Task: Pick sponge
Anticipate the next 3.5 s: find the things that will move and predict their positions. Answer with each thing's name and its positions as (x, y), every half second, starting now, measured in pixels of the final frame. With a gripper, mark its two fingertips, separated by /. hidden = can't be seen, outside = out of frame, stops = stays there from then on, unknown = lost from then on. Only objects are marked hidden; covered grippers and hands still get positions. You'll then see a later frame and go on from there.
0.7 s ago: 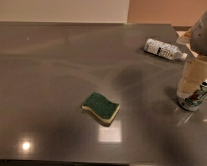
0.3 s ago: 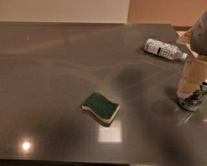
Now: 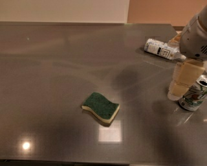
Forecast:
green and yellow sponge: (101, 107) (101, 107) (101, 107) (101, 107) (100, 106) (99, 105) (99, 103) (95, 96)
robot gripper: (172, 99)/(168, 45) (151, 109)/(149, 56) (131, 119)/(133, 69) (116, 125)/(123, 81) (109, 122)/(116, 89) (102, 120)/(110, 98) (99, 117)/(108, 99) (98, 109)/(104, 91)

